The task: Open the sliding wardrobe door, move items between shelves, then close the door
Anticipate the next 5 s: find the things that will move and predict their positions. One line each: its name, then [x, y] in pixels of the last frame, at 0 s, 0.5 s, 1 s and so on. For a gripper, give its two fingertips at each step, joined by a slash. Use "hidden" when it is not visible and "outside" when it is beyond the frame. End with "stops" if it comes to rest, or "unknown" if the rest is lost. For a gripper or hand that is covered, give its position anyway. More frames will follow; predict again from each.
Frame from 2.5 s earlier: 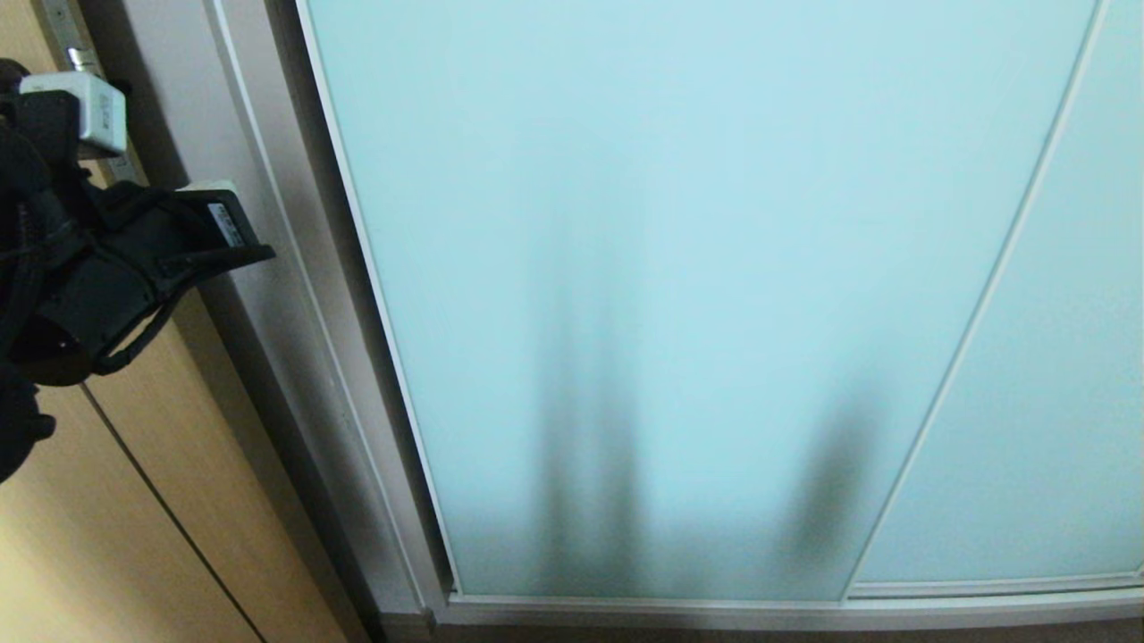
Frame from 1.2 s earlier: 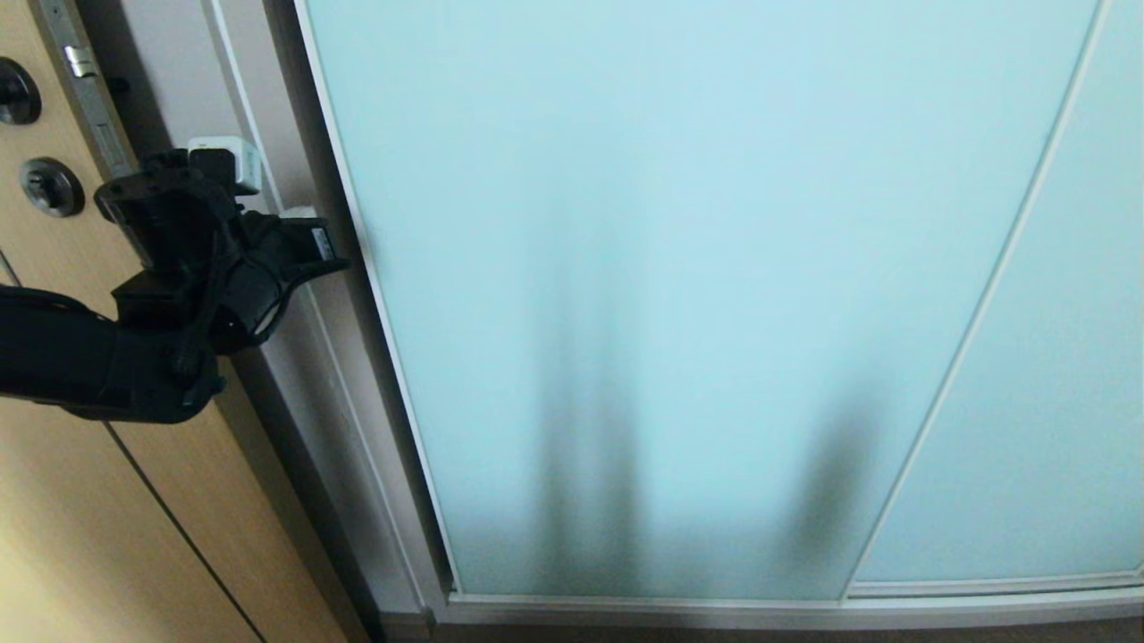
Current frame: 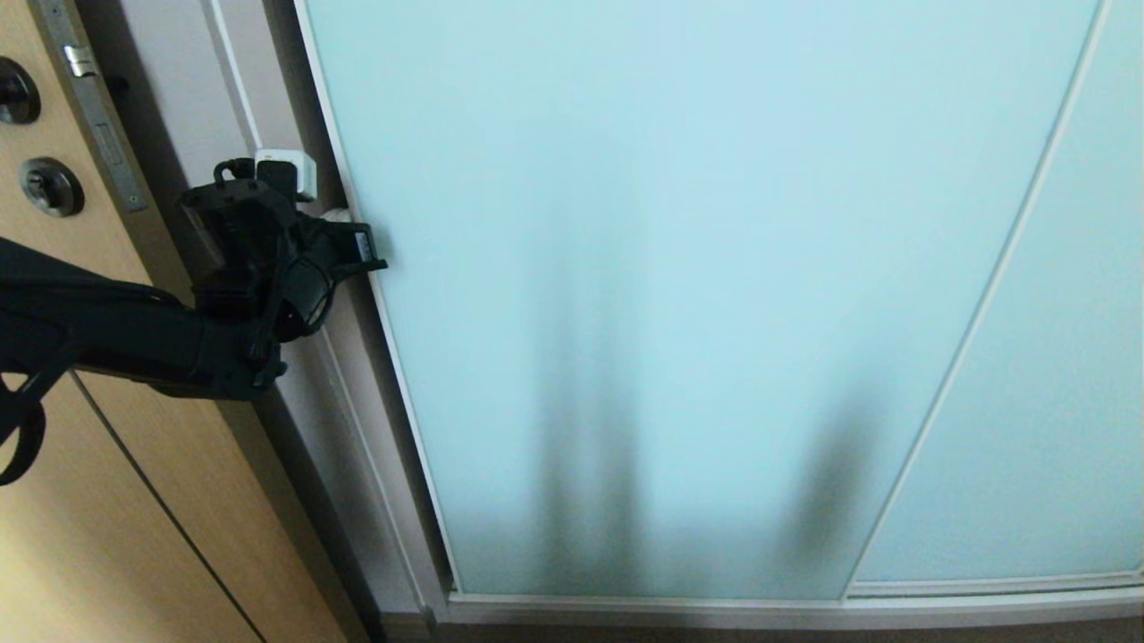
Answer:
light blue sliding wardrobe door: [679, 268] [714, 270] [749, 272] [784, 274] [830, 281] [878, 291] [919, 301] [954, 310] [983, 321] [1003, 332] [1020, 345]
robot's left gripper: [341, 216]/[342, 216] [376, 222]/[378, 222] [409, 224]/[411, 224] [470, 232]/[472, 232] [543, 247]/[544, 248] [505, 204]/[506, 204] [349, 153]/[350, 154] [122, 213]/[124, 213] outside outside outside

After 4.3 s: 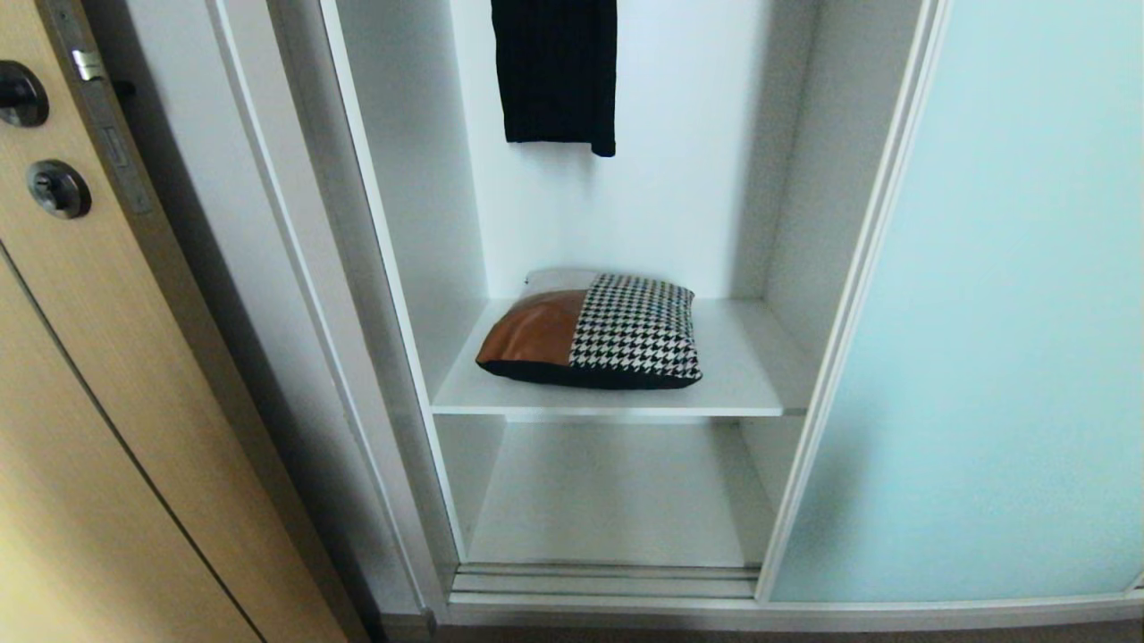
light blue sliding wardrobe door: [996, 327] [1012, 339] [1028, 352] [1034, 359] [1039, 364] [1039, 364] [1039, 364] [1040, 369] [1047, 400] [1051, 429] [1051, 429]

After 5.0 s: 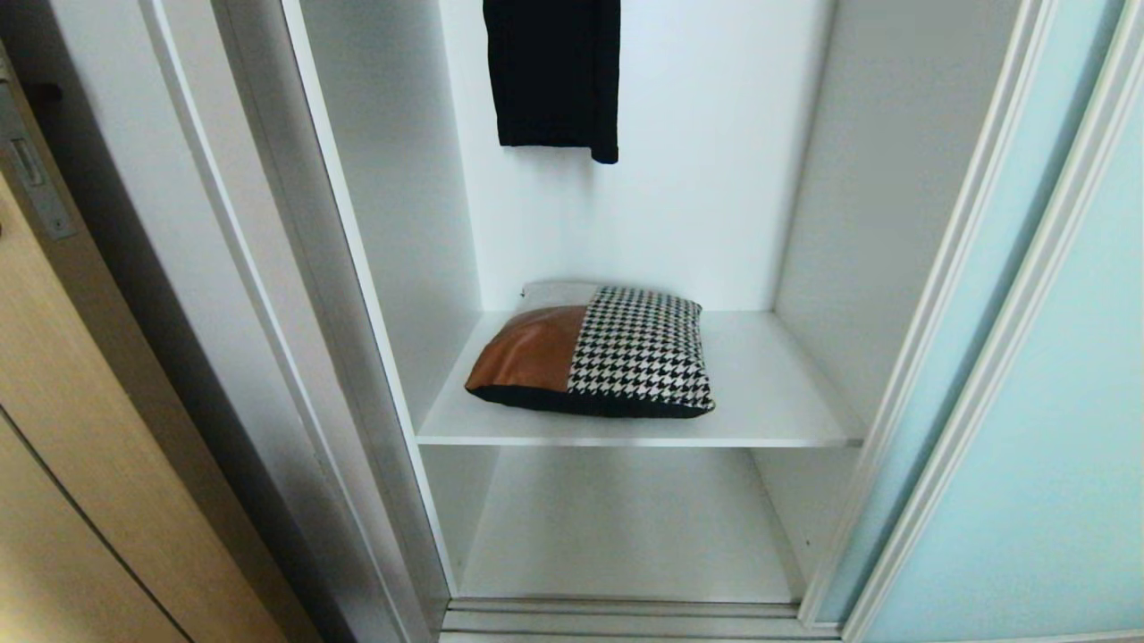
robot's right gripper: outside outside outside [1141, 272]/[1142, 273] [805, 292]/[806, 292] [720, 352]/[721, 352] [702, 368]/[731, 382] [681, 360]/[718, 379] [662, 360]/[700, 376] stops

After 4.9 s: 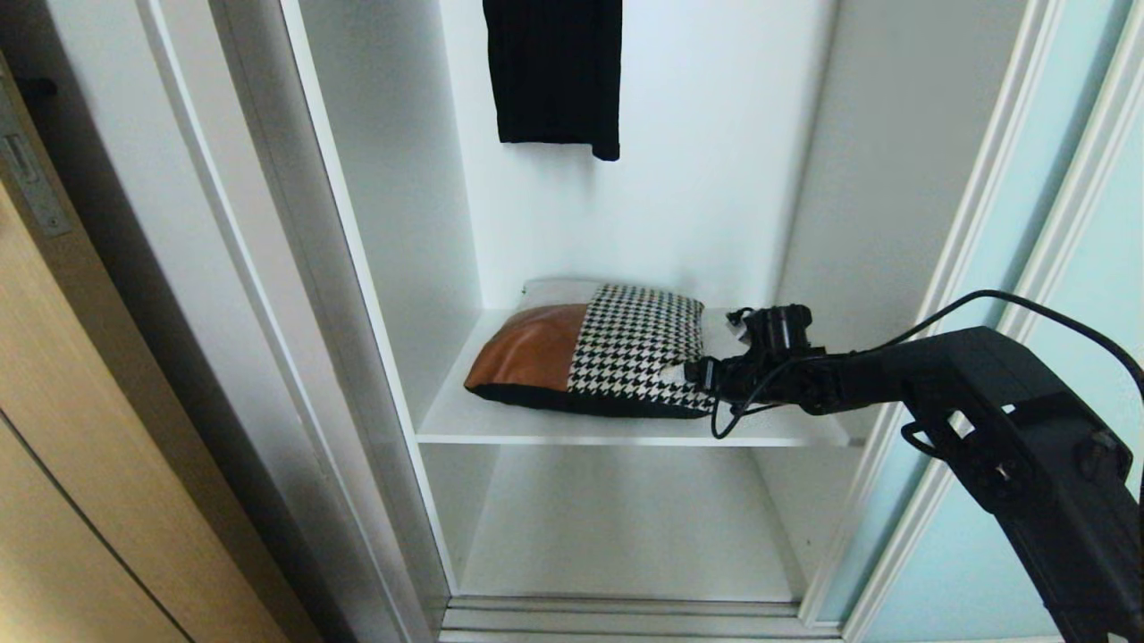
brown and houndstooth cushion: [595, 352] [595, 353] [610, 355] [647, 358] [679, 361] stops
robot's left gripper: outside outside outside outside outside outside [264, 433]/[266, 433] [463, 374]/[464, 373] [511, 396]/[523, 392] [540, 397]/[573, 387] [542, 388]/[582, 384]
robot's right gripper: [659, 367]/[699, 384] [670, 378]/[689, 387] [700, 376]/[702, 377] [766, 346]/[768, 348] [785, 369]/[787, 371] [781, 372]/[783, 374] [778, 383]/[780, 384] [779, 378]/[781, 380] [777, 379]/[779, 380] [779, 384]/[781, 385] [780, 396]/[782, 397]

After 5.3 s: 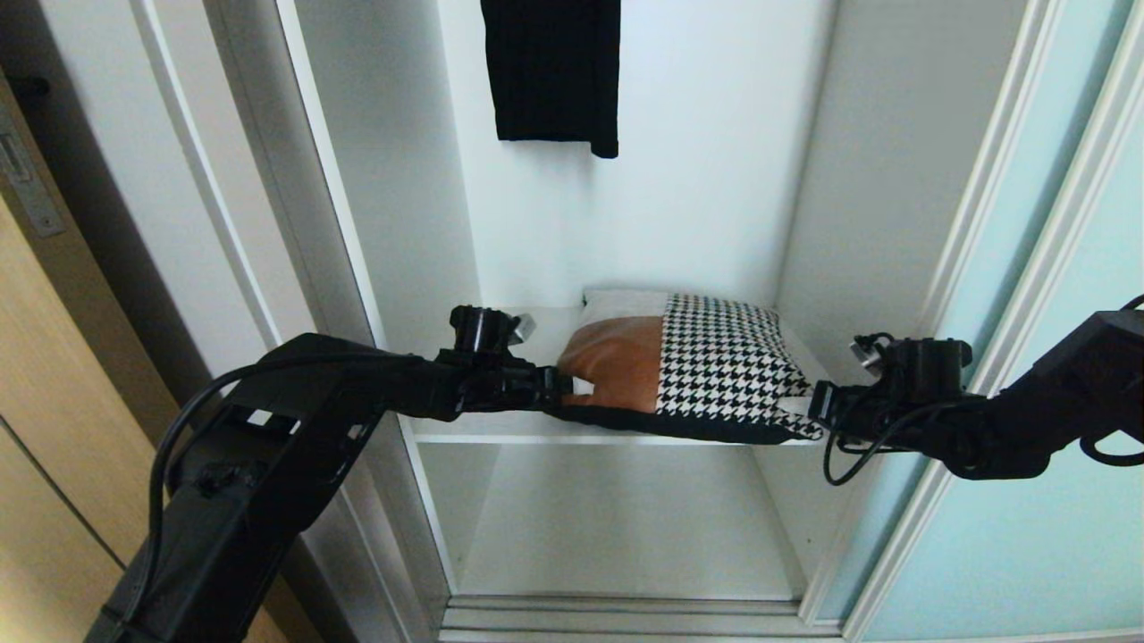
light blue sliding wardrobe door: [1051, 429] [1051, 429] [1051, 429] [1051, 429] [1051, 429] [1050, 422] [1044, 390] [1029, 353] [1010, 323] [1002, 312] [1001, 311]
brown and houndstooth cushion: [679, 368] [679, 371] [679, 374] [677, 379] [675, 394] [693, 420] [710, 458] [726, 494] [733, 497] [735, 502] [738, 520]
robot's left gripper: [543, 385]/[584, 382] [551, 381]/[577, 379] [563, 390]/[565, 389] [557, 383]/[559, 382] [554, 375]/[557, 374] [553, 394]/[556, 394] [543, 404]/[546, 404] [548, 407]/[551, 407] [547, 407]/[551, 407] [544, 412]/[548, 413] [540, 440]/[543, 440]
robot's right gripper: [780, 396]/[782, 398] [784, 396]/[785, 397] [784, 398]/[785, 400] [779, 401]/[781, 402] [761, 398]/[763, 399] [798, 410]/[800, 411] [834, 443]/[836, 444] [846, 477]/[847, 477] [850, 483]/[852, 484] [854, 486]/[855, 487] [857, 498]/[859, 499]

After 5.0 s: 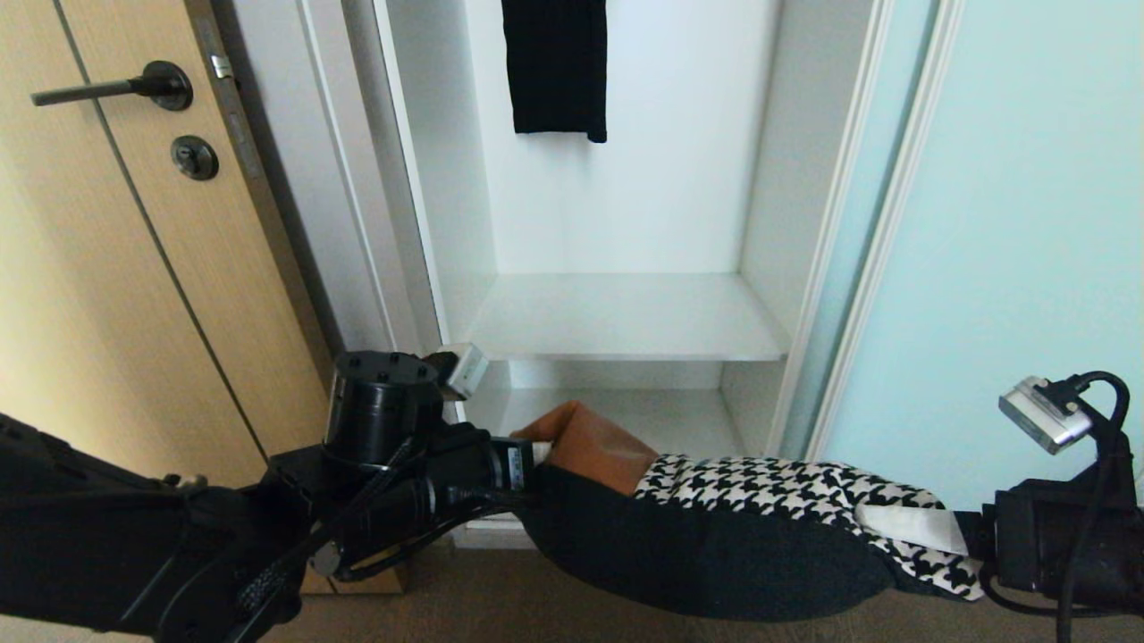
light blue sliding wardrobe door: [1001, 311] [1003, 309] [1010, 297] [1017, 284] [1024, 271] [1029, 268] stops
brown and houndstooth cushion: [738, 520] [742, 515] [736, 511] [729, 507] [722, 504] [722, 502] [714, 497] [683, 462] [654, 379] [632, 365] [626, 368]
robot's left gripper: [540, 440]/[543, 440] [545, 431]/[548, 432] [549, 444]/[553, 445] [552, 446]/[555, 446] [549, 447]/[552, 447] [551, 447]/[554, 448] [551, 449]/[555, 449] [543, 431]/[546, 431] [532, 356]/[535, 355] [525, 341]/[528, 341] [525, 344]/[527, 344]
robot's right gripper: [857, 498]/[859, 499] [858, 496]/[860, 497] [849, 476]/[850, 477] [834, 472]/[836, 473] [829, 474]/[831, 475] [829, 476]/[830, 478] [823, 480]/[824, 481] [785, 434]/[786, 436] [744, 346]/[746, 348] [712, 339]/[714, 340] [707, 357]/[709, 357]

